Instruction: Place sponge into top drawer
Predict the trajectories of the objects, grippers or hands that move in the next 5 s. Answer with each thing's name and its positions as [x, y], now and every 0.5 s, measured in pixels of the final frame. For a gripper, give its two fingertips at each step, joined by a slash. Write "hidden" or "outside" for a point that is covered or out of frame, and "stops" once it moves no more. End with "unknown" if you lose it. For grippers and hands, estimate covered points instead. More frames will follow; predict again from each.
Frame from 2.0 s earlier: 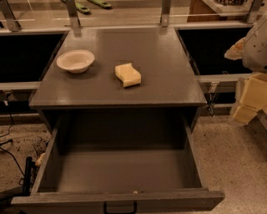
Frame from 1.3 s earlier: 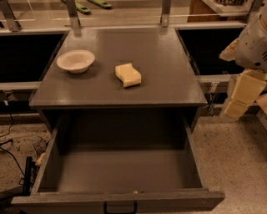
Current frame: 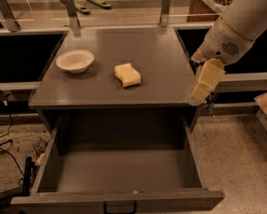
robot gripper: [193, 104]/[191, 91] [188, 100]/[187, 87] [186, 99]/[185, 86] [179, 94]/[178, 81] [163, 85]/[163, 73] [152, 83]/[152, 71] [151, 82]/[151, 70] [144, 81]/[143, 68] [141, 79]/[140, 67] [137, 78]/[136, 66] [130, 78]/[129, 66]

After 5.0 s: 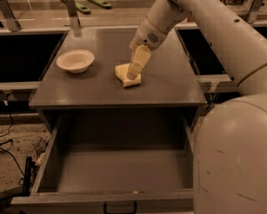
yellow sponge: [128, 75] [128, 75] [128, 75] [128, 75] [128, 75] [128, 75] [128, 75] [129, 78] [130, 81] [129, 80] [128, 79]
robot gripper: [130, 78]/[129, 66] [129, 81]/[128, 68] [126, 86]/[125, 72] [125, 85]/[124, 72] [123, 85]/[121, 71] [123, 87]/[121, 73] [123, 89]/[121, 75] [121, 88]/[120, 78] [121, 85]/[120, 81] [120, 84]/[119, 80] [119, 83]/[118, 79]

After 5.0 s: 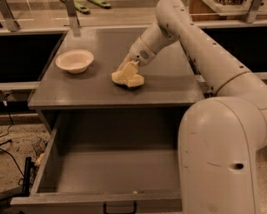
yellow sponge: [128, 79] [127, 67] [127, 54] [128, 55] [135, 58] [147, 69] [164, 87] [157, 97] [150, 107] [145, 116] [144, 123]
robot gripper: [119, 83]/[118, 79] [118, 70]/[117, 66] [117, 57]/[116, 53] [118, 57]/[117, 53] [124, 61]/[123, 57] [135, 73]/[134, 67] [151, 91]/[149, 83] [145, 100]/[143, 93] [138, 110]/[138, 103] [134, 119]/[134, 112] [132, 126]/[132, 119]

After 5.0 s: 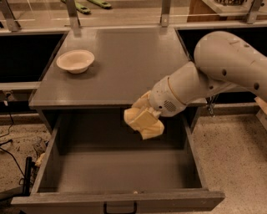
yellow sponge: [144, 123] [146, 134] [148, 140] [148, 143] [147, 145] [145, 148] [144, 150] [141, 153] [139, 155] [138, 157] [137, 158]
robot gripper: [132, 126]/[132, 119] [135, 137]/[135, 130] [136, 142]/[136, 135] [135, 145]/[136, 138] [134, 147]/[135, 141] [132, 150]/[133, 143] [131, 153]/[132, 146] [128, 155]/[130, 149] [126, 156]/[128, 150] [125, 157]/[127, 151] [123, 158]/[126, 152]

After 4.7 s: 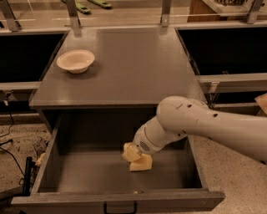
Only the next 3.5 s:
yellow sponge: [138, 157] [136, 158] [135, 160] [135, 163] [136, 167] [135, 170] [135, 170] [134, 172]
robot gripper: [124, 158]/[127, 152] [123, 159]/[126, 153] [122, 160]/[125, 154] [122, 163]/[125, 157] [123, 167]/[126, 161] [123, 169]/[126, 163] [122, 169]/[126, 163] [121, 172]/[126, 162]

